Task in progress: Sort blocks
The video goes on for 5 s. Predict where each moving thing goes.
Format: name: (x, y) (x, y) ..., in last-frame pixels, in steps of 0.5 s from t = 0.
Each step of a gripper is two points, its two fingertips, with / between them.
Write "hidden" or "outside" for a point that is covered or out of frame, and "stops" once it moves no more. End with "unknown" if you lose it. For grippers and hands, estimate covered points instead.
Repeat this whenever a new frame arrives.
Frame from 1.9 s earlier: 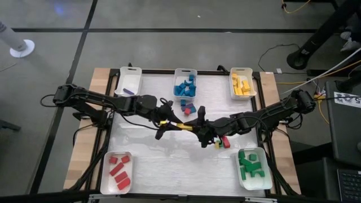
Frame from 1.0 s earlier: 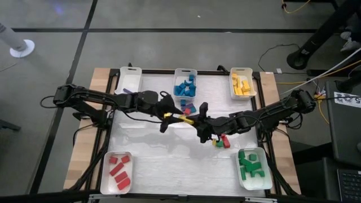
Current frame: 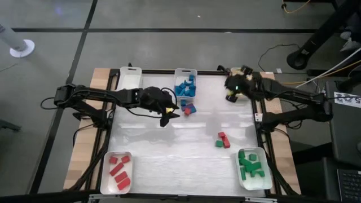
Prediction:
robot's left gripper: (179, 108)/(180, 115) (182, 116)/(182, 123) (189, 112)/(189, 120) (188, 106)/(188, 113) stops
robot's right gripper: (229, 81)/(230, 79) (238, 76)/(240, 74) (236, 78)/(238, 76) (237, 78)/(239, 76) (239, 78)/(242, 75) (238, 79)/(243, 73) (236, 81)/(241, 75) (233, 80)/(238, 74) stops

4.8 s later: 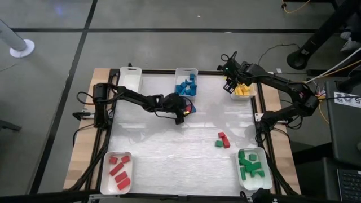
red cube: (188, 108) (188, 108) (189, 108) (190, 109) (178, 118) (158, 133) (138, 149) (128, 158) (127, 168) (127, 173) (127, 173)
robot's left gripper: (187, 106)/(189, 113) (188, 105)/(189, 111) (188, 105)/(189, 111) (189, 108)/(190, 113) (190, 109)/(191, 113) (177, 112)/(177, 116) (135, 147)/(136, 152) (121, 160)/(122, 165) (116, 158)/(119, 164) stops
robot's right gripper: (232, 81)/(237, 75) (231, 80)/(236, 74) (231, 80)/(236, 74) (231, 80)/(236, 74) (229, 83)/(233, 77) (210, 100)/(212, 94) (194, 114)/(194, 106) (190, 117)/(191, 110) (191, 117)/(192, 109) (191, 118)/(192, 111) (189, 121)/(190, 113)

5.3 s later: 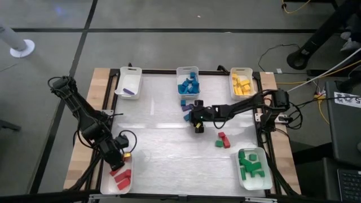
blue rectangular block: (188, 117) (188, 115) (188, 114) (186, 106) (182, 92) (187, 81) stops
robot's left gripper: (117, 157)/(120, 164) (120, 156)/(123, 163) (124, 153)/(126, 160) (131, 148)/(133, 155) (139, 140)/(141, 148) (146, 124)/(149, 131) (155, 118)/(158, 125) (157, 117)/(160, 124) (157, 112)/(161, 119) stops
robot's right gripper: (189, 120)/(189, 112) (191, 118)/(191, 110) (191, 118)/(192, 113) (185, 114)/(185, 109) (183, 97)/(183, 92) (193, 83)/(194, 78) (193, 82)/(195, 75) (193, 86)/(196, 77) (191, 107)/(192, 98) (189, 111)/(189, 102) (190, 112)/(190, 103)

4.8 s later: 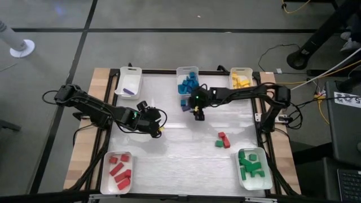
long purple block: (188, 107) (188, 107) (188, 108) (188, 110) (186, 114) (178, 115) (168, 114) (165, 114) (163, 114) stops
robot's left gripper: (157, 112)/(161, 119) (157, 112)/(161, 120) (157, 113)/(161, 120) (157, 113)/(161, 120) (157, 113)/(161, 120) (161, 119)/(166, 124) (157, 116)/(162, 119) stops
robot's right gripper: (190, 112)/(190, 103) (190, 111)/(190, 102) (190, 111)/(190, 105) (191, 115)/(191, 111) (190, 118)/(190, 114) (180, 118)/(180, 115) (170, 117)/(169, 113) (167, 116)/(167, 112) (165, 116)/(165, 111) stops

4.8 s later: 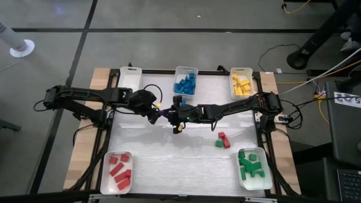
long purple block: (161, 113) hidden hidden hidden hidden hidden hidden hidden hidden hidden (127, 86)
blue cube: (183, 103) hidden hidden hidden hidden hidden hidden hidden hidden (177, 87) (178, 86)
robot's left gripper: (159, 114)/(160, 115) (150, 108)/(151, 108) (131, 86)/(133, 86) (126, 84)/(128, 86) (126, 86)/(131, 89) (128, 86)/(132, 89) (129, 87)/(133, 91) (130, 86)/(135, 89) (132, 86)/(137, 89) (139, 95)/(144, 98) (147, 102)/(151, 106)
robot's right gripper: (164, 115)/(164, 111) (165, 111)/(167, 103) (172, 107)/(178, 101) (180, 102)/(187, 98) (181, 105)/(188, 102) (178, 105)/(185, 103) (180, 103)/(185, 102) (180, 105)/(184, 103) (176, 102)/(180, 98) (182, 87)/(187, 83) (183, 85)/(189, 79)

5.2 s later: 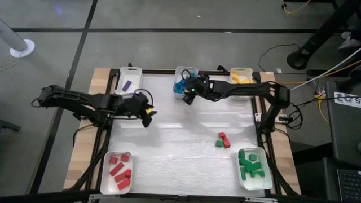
red cube: (221, 135) (221, 135) (221, 135) (221, 135) hidden hidden hidden hidden (206, 99) stops
robot's left gripper: (153, 107)/(156, 111) (171, 120)/(172, 126) (175, 125)/(176, 131) (174, 131)/(175, 137) (174, 131)/(175, 137) (174, 130)/(175, 137) (174, 130)/(175, 137) (174, 130)/(175, 137) (174, 129)/(174, 136) (170, 126)/(170, 133) (168, 125)/(169, 131)
robot's right gripper: (185, 88)/(191, 81) (201, 112)/(204, 104) (217, 125)/(224, 120) (218, 131)/(226, 127) (217, 136)/(225, 132) (219, 138)/(227, 135) (219, 138)/(226, 135) (218, 139)/(224, 137) (207, 133)/(210, 131) (198, 117)/(201, 115) (199, 111)/(202, 109)

